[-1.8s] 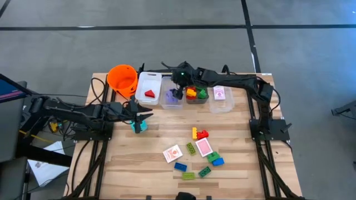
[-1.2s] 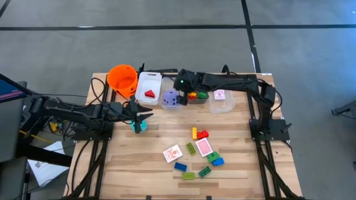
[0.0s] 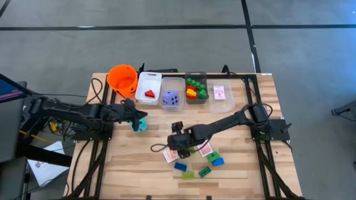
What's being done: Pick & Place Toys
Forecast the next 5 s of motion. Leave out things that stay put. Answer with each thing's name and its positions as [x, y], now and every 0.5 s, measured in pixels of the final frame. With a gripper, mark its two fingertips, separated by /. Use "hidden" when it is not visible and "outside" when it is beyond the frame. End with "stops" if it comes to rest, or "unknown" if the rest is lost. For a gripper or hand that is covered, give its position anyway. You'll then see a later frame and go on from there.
teal foam die: [139, 125] [138, 124] [139, 124] [145, 122] [152, 121] [153, 121] [155, 121] [158, 121] [161, 121] [165, 123] [166, 123]
robot's left gripper: [148, 114]/[148, 114] [128, 123]/[128, 123] [125, 124]/[125, 124] [137, 125]/[137, 125] [143, 124]/[143, 124] [140, 120]/[140, 120] [146, 118]/[146, 118] [154, 117]/[154, 117] [153, 117]/[153, 117] [157, 124]/[157, 124] [158, 124]/[158, 124]
robot's right gripper: [176, 148]/[173, 133] [174, 143]/[172, 128] [167, 141]/[167, 126] [171, 137]/[171, 122] [176, 133]/[177, 118] [173, 130]/[175, 116] [172, 125]/[175, 111] [172, 126]/[175, 112] [172, 127]/[175, 113] [172, 127]/[175, 113] [173, 130]/[174, 116]

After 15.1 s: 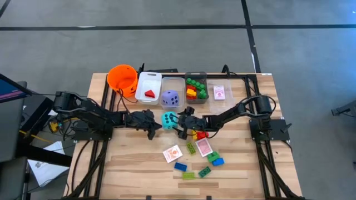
robot's left gripper: [162, 127]/[162, 127] [162, 128]/[162, 128] [158, 125]/[158, 125] [160, 113]/[160, 113] [161, 116]/[161, 116] [161, 115]/[161, 115] [161, 115]/[161, 115] [163, 117]/[163, 117] [163, 117]/[163, 117] [163, 111]/[163, 111] [167, 109]/[167, 109]
robot's right gripper: [173, 127]/[177, 114] [174, 127]/[177, 113] [174, 126]/[176, 112] [174, 126]/[176, 112] [173, 127]/[175, 113] [173, 128]/[174, 114] [173, 127]/[175, 113] [173, 132]/[172, 118] stops

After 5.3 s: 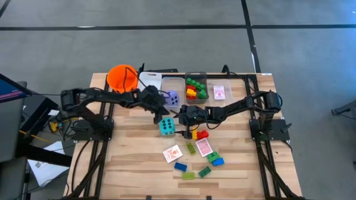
robot's left gripper: [169, 114]/[169, 114] [173, 119]/[173, 119] [165, 113]/[165, 113] [159, 128]/[159, 128] [156, 131]/[156, 131] [160, 130]/[160, 130] [161, 129]/[161, 129] [161, 129]/[161, 129] [161, 129]/[161, 129] [164, 129]/[164, 129] [165, 128]/[165, 128]

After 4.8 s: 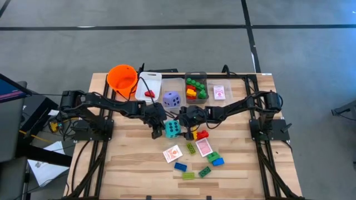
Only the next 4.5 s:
teal foam die: [172, 129] [174, 129] [169, 129] [168, 96] [171, 83] [170, 87] [172, 89] [171, 90] stops
robot's left gripper: [165, 129]/[165, 129] [166, 127]/[166, 127] [157, 116]/[157, 116] [146, 100]/[146, 100] [147, 101]/[147, 101] [147, 101]/[147, 101] [147, 101]/[147, 101] [149, 102]/[149, 102] [156, 104]/[156, 104] [159, 101]/[159, 101]
robot's right gripper: [176, 136]/[174, 122] [177, 136]/[175, 124] [173, 134]/[171, 122] [168, 92]/[173, 80] [170, 89]/[174, 78] [169, 93]/[173, 80] [171, 96]/[175, 83] [174, 113]/[176, 98] [195, 147]/[195, 130] [202, 153]/[203, 138]

